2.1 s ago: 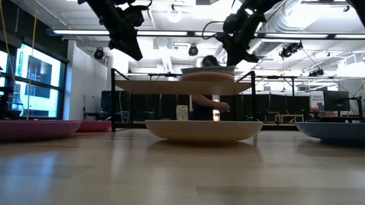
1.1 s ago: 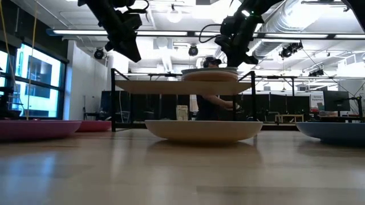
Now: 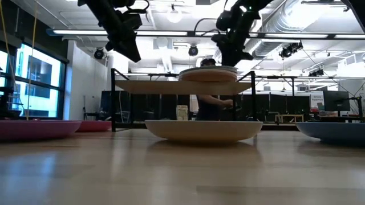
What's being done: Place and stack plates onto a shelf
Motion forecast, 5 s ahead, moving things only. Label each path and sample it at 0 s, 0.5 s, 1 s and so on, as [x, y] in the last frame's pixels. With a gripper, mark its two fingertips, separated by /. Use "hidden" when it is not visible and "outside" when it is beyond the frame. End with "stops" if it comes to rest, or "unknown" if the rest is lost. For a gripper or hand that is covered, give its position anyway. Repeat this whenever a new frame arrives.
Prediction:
grey plate: [208, 71] [208, 71] [208, 71] [210, 73] [206, 73] [197, 72] [197, 72] [204, 72] [209, 72] stops
peach plate: [208, 76] [208, 76] [208, 76] [209, 76] [205, 76] [197, 76] [197, 76] [203, 76] [208, 76] stops
wooden shelf with black frame: [183, 99] [183, 99] [183, 99] [183, 99] [177, 99] [168, 98] [168, 98] [175, 98] [181, 99] stops
robot's left gripper: [137, 61]/[140, 60] [131, 65]/[133, 64] [125, 68]/[127, 67] [124, 68]/[126, 67] [123, 69]/[124, 68] [118, 58]/[120, 57] [93, 57]/[95, 57] [100, 76]/[103, 77] [109, 84]/[111, 84] [68, 72]/[70, 72] [48, 90]/[48, 90]
robot's right gripper: [222, 70]/[225, 72] [204, 49]/[207, 52] [191, 60]/[195, 64] [197, 72]/[200, 74] [199, 71]/[202, 73] [201, 45]/[204, 47] [209, 50]/[211, 52] [208, 50]/[211, 52] [210, 51]/[212, 53] stops

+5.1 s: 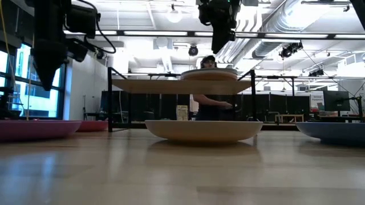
purple plate: [33, 130] [33, 130] [33, 130] [33, 130] [33, 130] [33, 130] [32, 130] [33, 97] [34, 64] [59, 51] [102, 51]
robot's left gripper: [48, 90]/[49, 90] [61, 90]/[64, 88] [60, 103]/[67, 101] [67, 117]/[76, 115] [70, 117]/[79, 116] [63, 132]/[72, 131] [64, 135]/[67, 134] [72, 114]/[72, 114] [65, 62]/[65, 62] [84, 26]/[84, 26] [122, 36]/[122, 36]
robot's right gripper: [214, 51]/[215, 53] [216, 51]/[217, 53] [217, 51]/[217, 53] [218, 51]/[218, 53] [218, 51]/[218, 53] [219, 51]/[219, 53] [219, 51]/[219, 53] [220, 51]/[220, 54] [221, 51]/[221, 54] [221, 51]/[221, 54] [226, 42]/[227, 44]

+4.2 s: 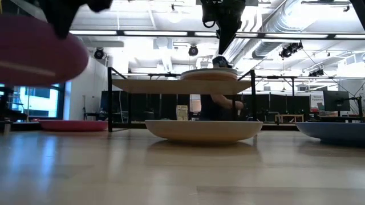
purple plate: [34, 51] [76, 51] [118, 51] [149, 56] [152, 69] [152, 73] stops
robot's left gripper: [60, 41]/[60, 41] [102, 30]/[102, 30] [137, 37]/[137, 37] [146, 49]/[146, 49] [146, 65]/[146, 65] [147, 70]/[147, 70] [148, 72]/[148, 72] [150, 72]/[150, 72] [148, 71]/[147, 71] [145, 54]/[145, 54] [145, 40]/[144, 37]
robot's right gripper: [222, 51]/[221, 54] [221, 48]/[221, 51] [229, 38]/[231, 40] [230, 37]/[232, 39] [229, 36]/[232, 38] [229, 35]/[231, 37] [229, 35]/[232, 37] [230, 36]/[232, 38] [230, 35]/[233, 37] [236, 26]/[238, 29] [246, 16]/[249, 19]

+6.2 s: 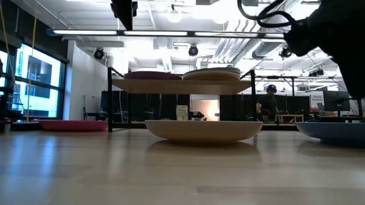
blue plate: [341, 133] [341, 133] [341, 133] [342, 130] [341, 111] [324, 71] [288, 28] [231, 23] [196, 23] [173, 38] [158, 49]
robot's left gripper: [130, 31]/[130, 29] [129, 28]/[128, 25] [129, 28]/[128, 25] [129, 28]/[128, 25] [129, 28]/[128, 25] [125, 32]/[124, 30] [121, 36]/[120, 35] [116, 28]/[116, 26] [113, 34]/[113, 33] [112, 37]/[113, 36] [113, 37]/[116, 36]
robot's right gripper: [354, 95]/[357, 97] [352, 111]/[355, 113] [357, 129]/[360, 129] [358, 140]/[359, 139] [356, 107]/[356, 107] [331, 49]/[331, 49] [271, 2]/[271, 2] [222, 4]/[222, 4] [193, 8]/[193, 8] [179, 31]/[179, 31] [174, 48]/[174, 48]

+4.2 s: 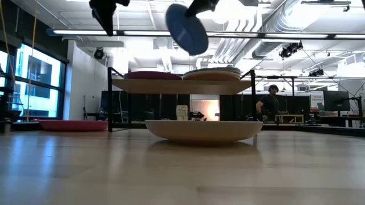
blue plate: [187, 30] [164, 44] [153, 53] [153, 66] [153, 70] [153, 72] stops
robot's left gripper: [111, 36]/[112, 35] [114, 37]/[115, 36] [114, 36]/[117, 35] [108, 34]/[110, 32] [107, 34]/[109, 32] [107, 34]/[109, 32] [107, 34]/[109, 32] [100, 35]/[101, 33] [61, 61]/[61, 60] [54, 83]/[56, 82] [74, 82]/[78, 81]
robot's right gripper: [186, 16]/[186, 16] [176, 39]/[176, 39] [171, 52]/[171, 52] [168, 67]/[168, 67] [169, 72]/[169, 72] [169, 72]/[167, 71] [169, 60]/[168, 59] [179, 55]/[177, 54] [189, 43]/[188, 43] [196, 43]/[195, 43] [201, 43]/[199, 43]

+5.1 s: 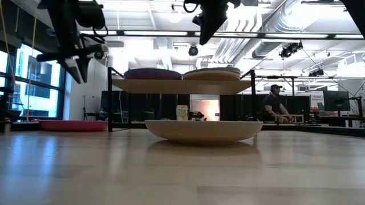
pinkish red plate: [76, 126] [76, 126] [76, 126] [76, 126] [76, 126] [76, 126] [76, 126] [76, 126] [76, 125] [80, 124] [83, 122]
robot's left gripper: [81, 82]/[85, 82] [97, 90]/[101, 89] [110, 94]/[114, 93] [109, 92]/[112, 92] [106, 93]/[109, 93] [107, 96]/[108, 96] [98, 102]/[98, 103] [93, 113]/[94, 114] [92, 114]/[92, 115] [89, 120]/[88, 121] [87, 120]/[87, 121]
robot's right gripper: [204, 44]/[203, 45] [214, 47]/[212, 48] [210, 49]/[209, 50] [208, 50]/[207, 51] [202, 49]/[202, 50] [202, 49]/[202, 50] [199, 47]/[199, 48] stops

